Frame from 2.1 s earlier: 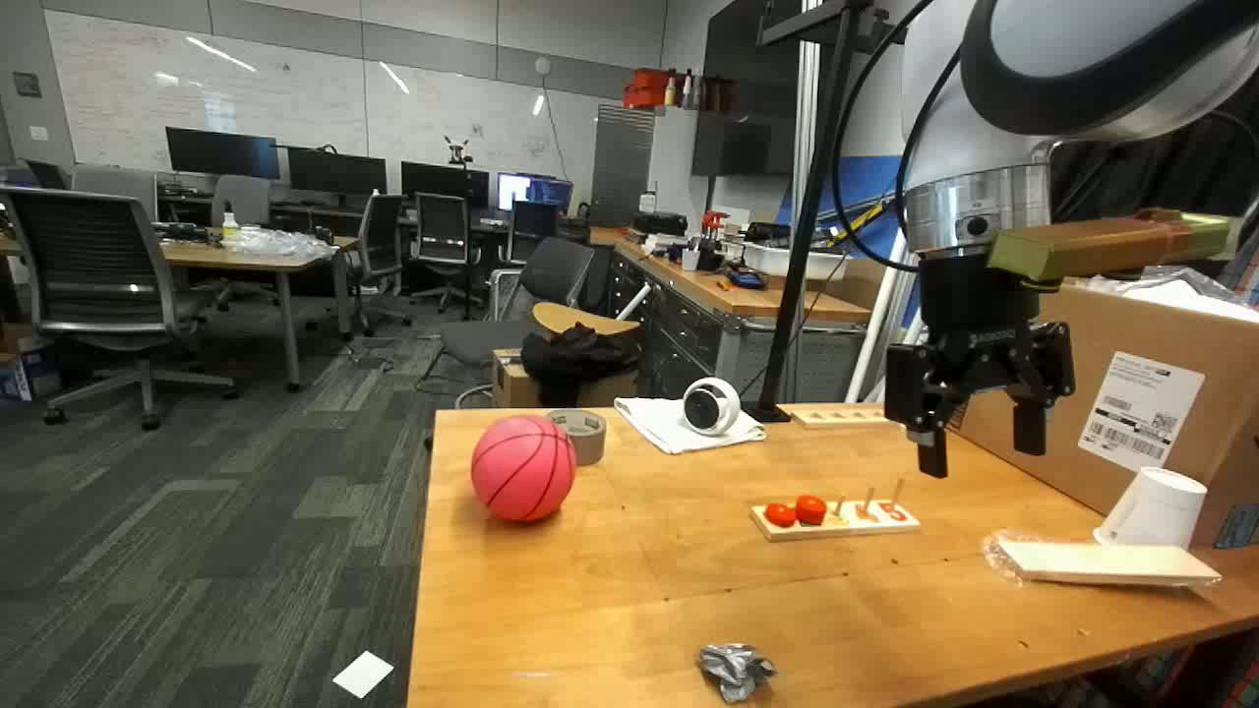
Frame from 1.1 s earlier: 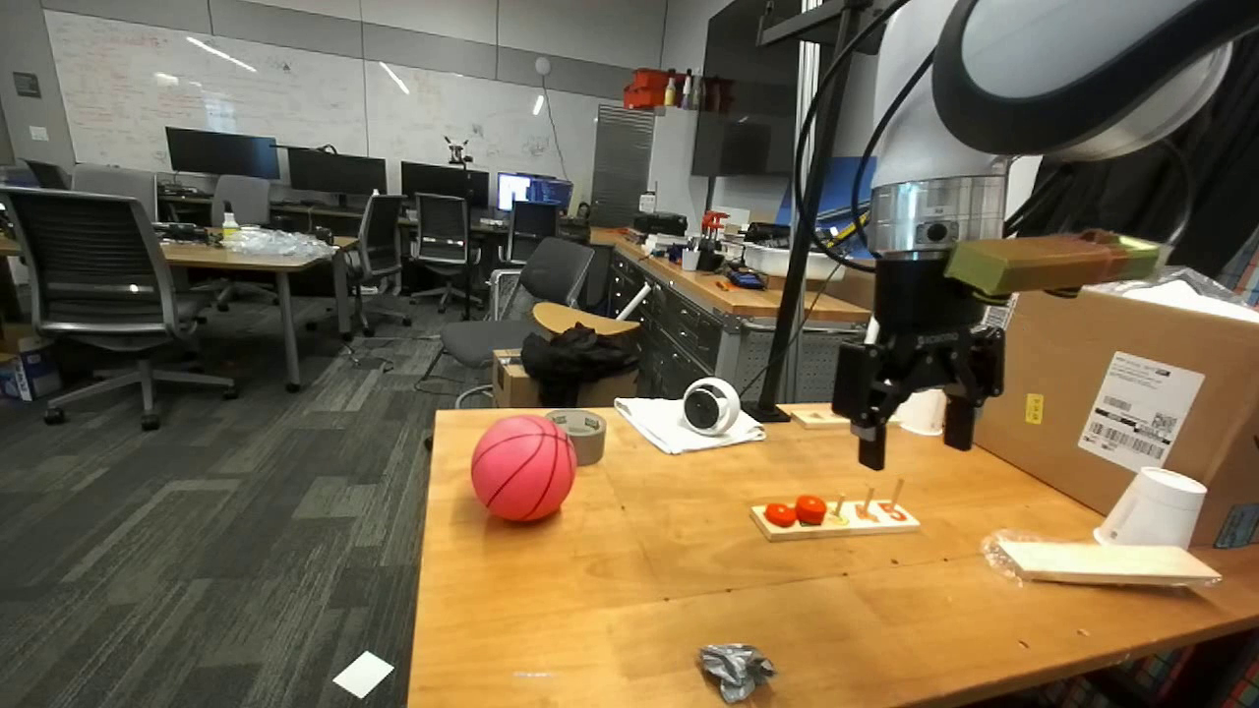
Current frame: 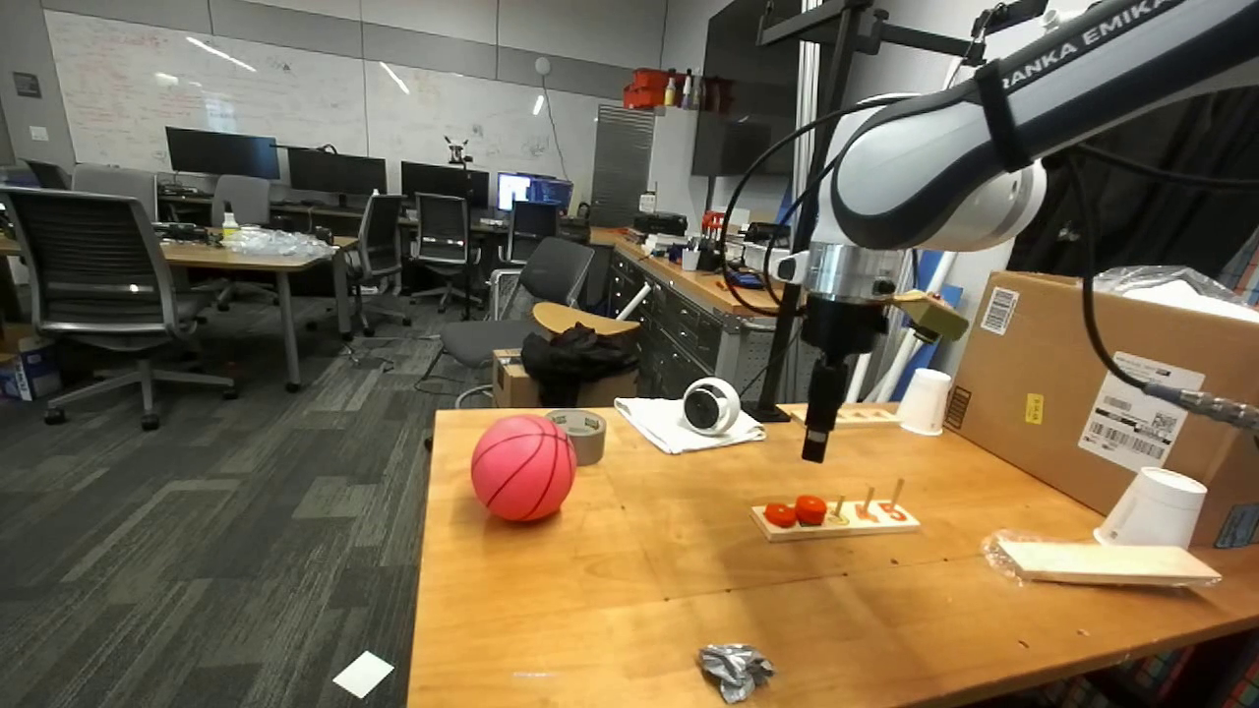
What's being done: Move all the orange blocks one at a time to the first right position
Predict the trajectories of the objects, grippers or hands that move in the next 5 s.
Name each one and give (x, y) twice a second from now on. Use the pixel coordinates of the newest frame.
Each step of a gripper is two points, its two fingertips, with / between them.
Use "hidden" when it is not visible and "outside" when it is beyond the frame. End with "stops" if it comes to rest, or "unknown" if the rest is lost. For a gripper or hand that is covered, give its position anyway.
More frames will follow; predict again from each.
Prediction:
gripper: (818, 431)/(814, 460) (790, 442)/(805, 475) (785, 444)/(804, 478) (780, 436)/(811, 471) (795, 452)/(831, 485) (789, 467)/(827, 501) (790, 471)/(826, 506) (795, 479)/(832, 514) (796, 480)/(833, 515) (799, 487)/(830, 516) (805, 498)/(821, 514)

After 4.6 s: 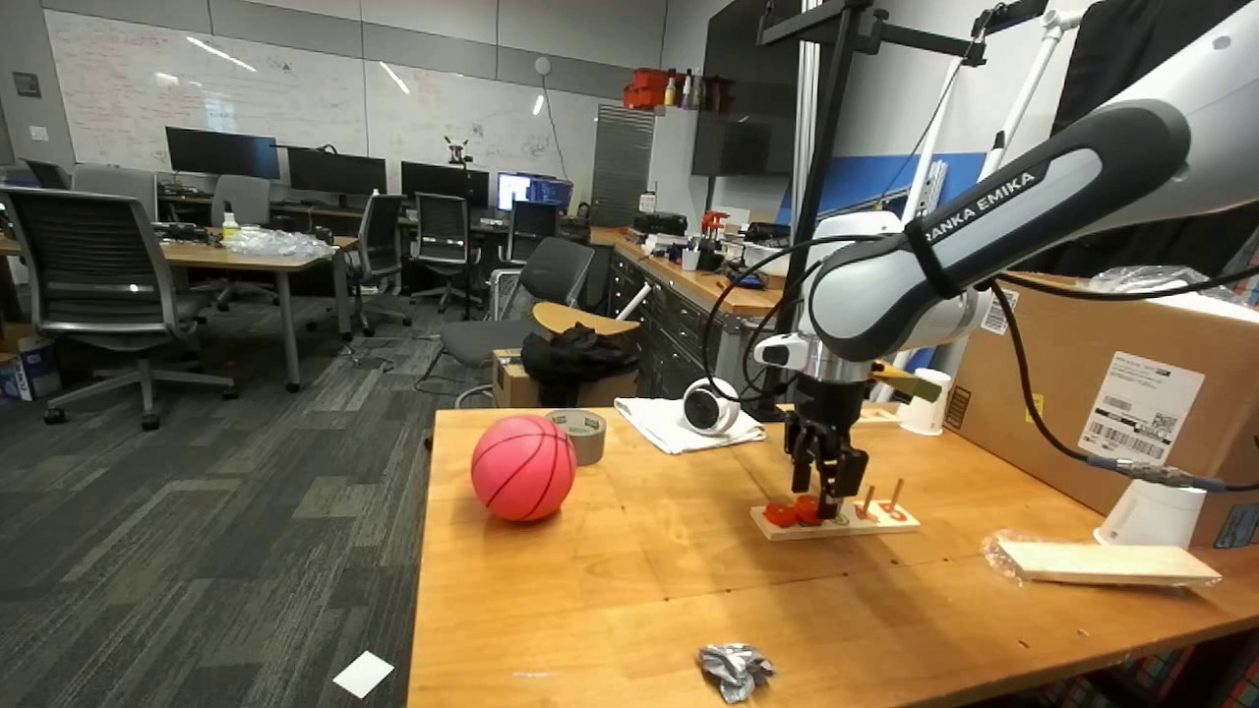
orange ring block: (811, 505) (809, 500) (809, 481) (839, 472) (874, 465) (907, 459) (903, 465) (900, 471) (895, 485) (889, 507) (889, 507)
gripper: (801, 491)/(827, 516) (805, 498)/(821, 514) (805, 481)/(821, 497) (849, 453)/(862, 468) (899, 452)/(910, 466) (910, 456)/(921, 470) (910, 471)/(920, 485) (901, 472)/(910, 486) (899, 473)/(910, 490) (858, 434)/(882, 469) (781, 437)/(813, 477)

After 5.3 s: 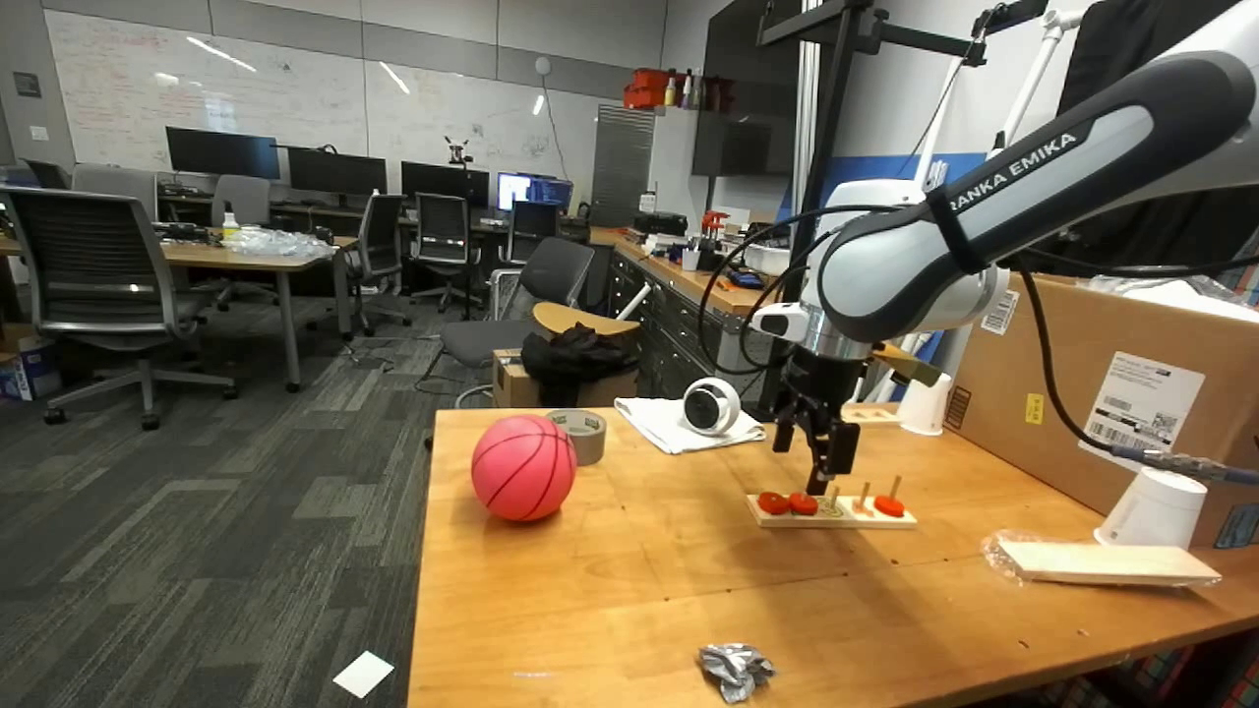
orange ring block: (803, 505) (803, 505) (803, 505) (803, 504) (803, 503) (822, 471) (868, 440) (890, 454) (911, 468) (908, 468) (901, 464)
gripper: (781, 452)/(814, 491) (791, 475)/(824, 513) (789, 480)/(821, 518) (792, 492)/(812, 516) (795, 496)/(809, 513) (814, 462)/(828, 478) (867, 435)/(879, 450) (899, 448)/(910, 462) (907, 462)/(918, 476) (905, 464)/(915, 479) (899, 460)/(908, 475)

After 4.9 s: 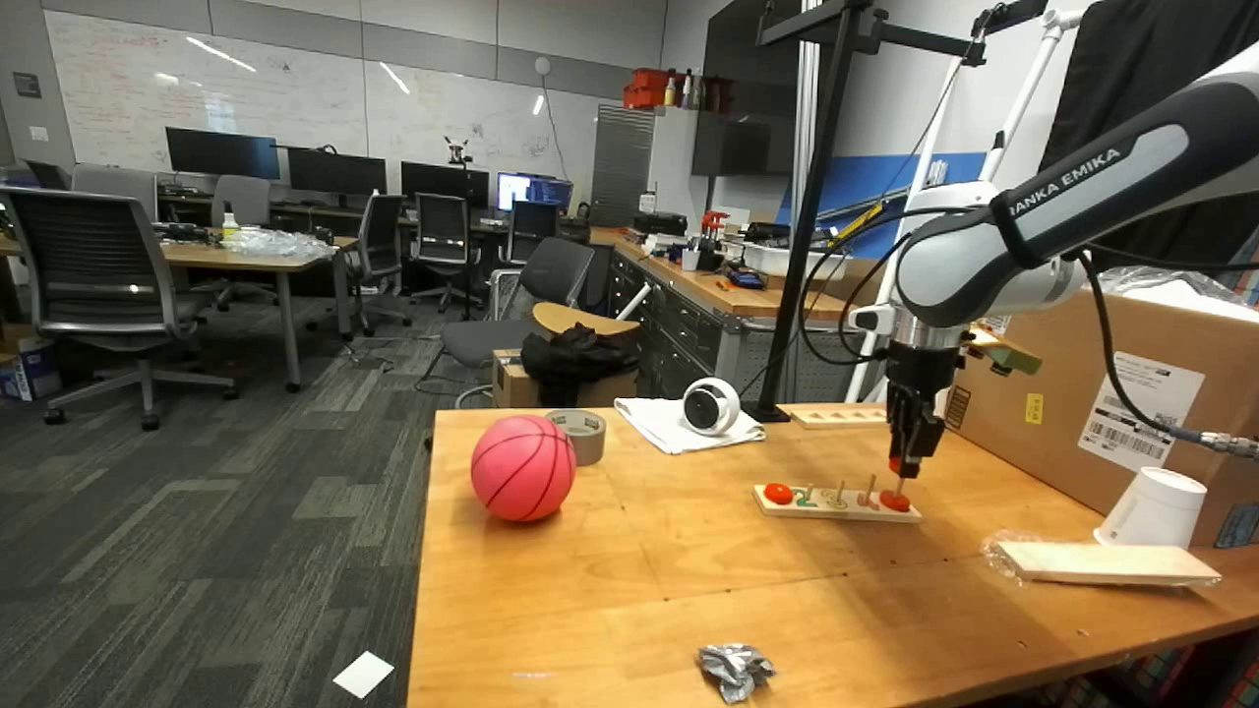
orange ring block: (901, 464) (901, 465) (907, 482) (904, 495) stops
orange ring block: (779, 494) (779, 494) (781, 494) (781, 494) (781, 496) (781, 496) (781, 496) (781, 495) (779, 490) (782, 483) (832, 442)
gripper: (899, 460)/(908, 475) (898, 460)/(907, 475) (905, 478)/(913, 493) (880, 455)/(898, 485) (808, 454)/(836, 490) (781, 460)/(811, 495) (768, 465)/(796, 499) (767, 471)/(791, 501) (771, 483)/(783, 498) (774, 478)/(786, 493) (825, 438)/(835, 452)

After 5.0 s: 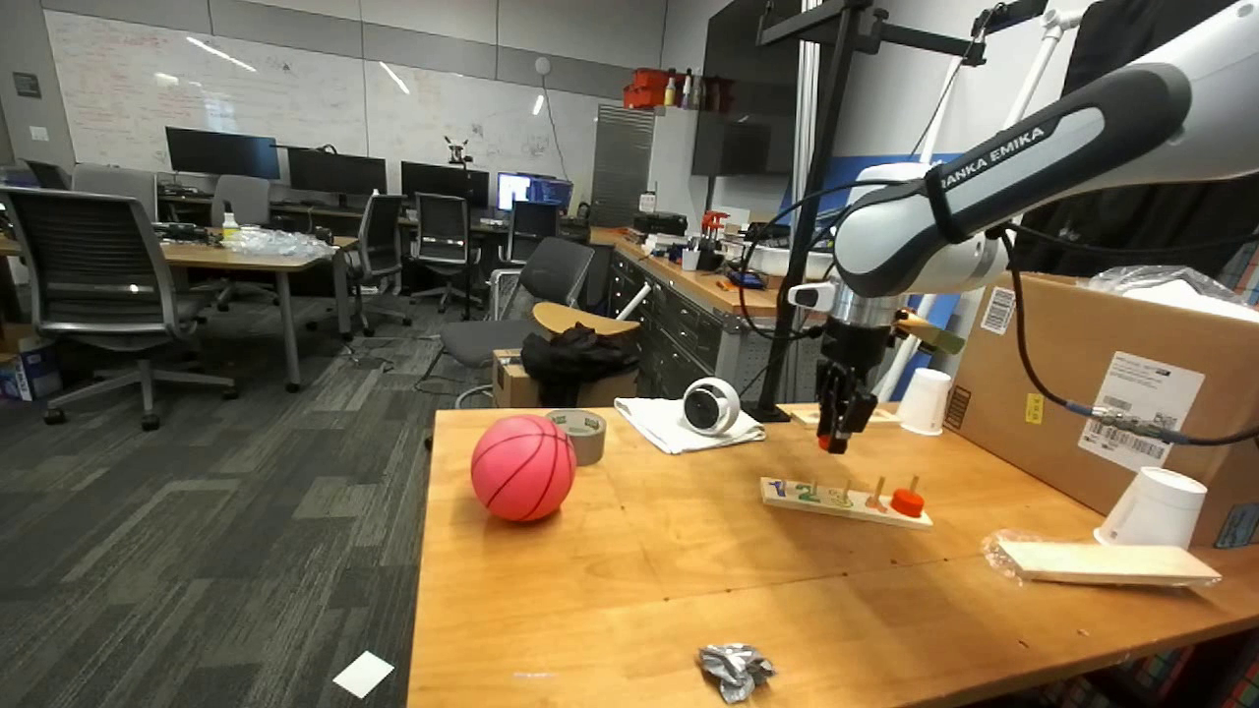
orange ring block: (832, 442) (875, 451) (908, 460) (915, 471) (909, 468) (911, 468) (919, 466) (921, 469) (921, 470) (914, 470) (905, 470)
gripper: (825, 438)/(835, 452) (877, 443)/(886, 456) (905, 456)/(914, 469) (910, 467)/(919, 481) (905, 463)/(914, 478) (907, 463)/(917, 477) (913, 462)/(923, 476) (915, 463)/(925, 478) (916, 465)/(927, 480) (909, 466)/(920, 480) (899, 466)/(910, 480)

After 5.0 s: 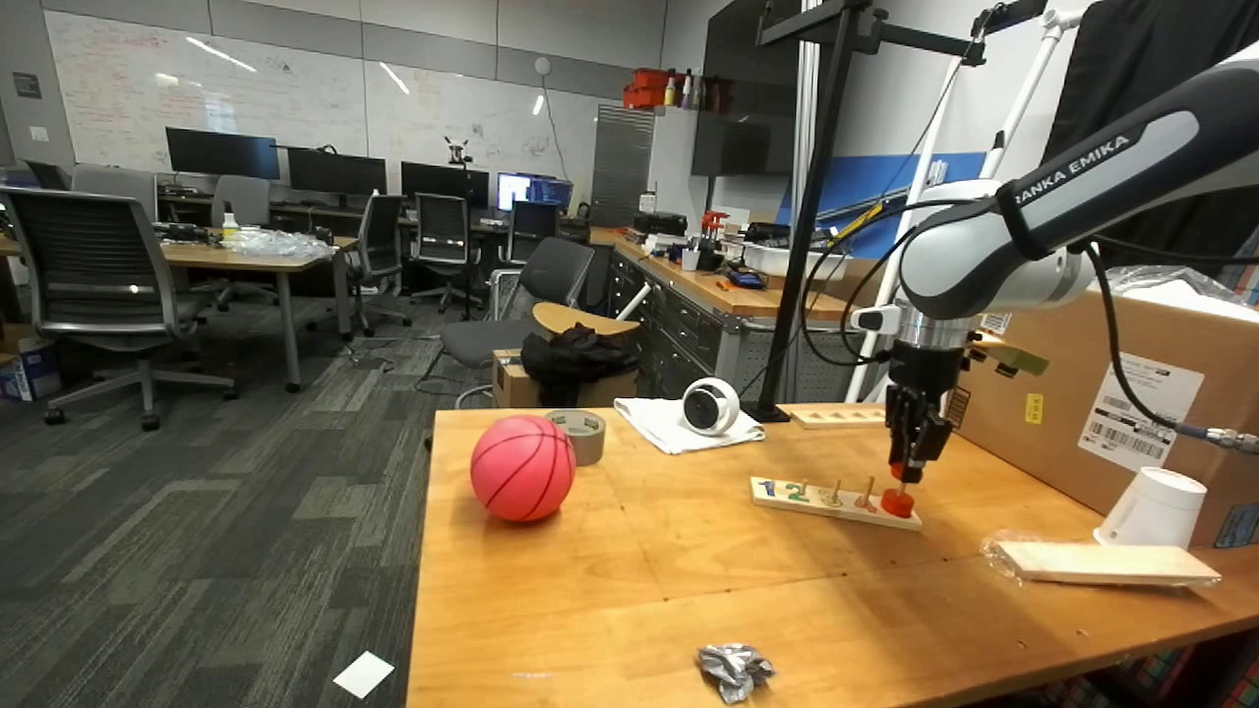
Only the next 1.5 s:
gripper: (899, 466)/(910, 480) (893, 475)/(913, 499) (862, 436)/(888, 468) (857, 432)/(882, 464)

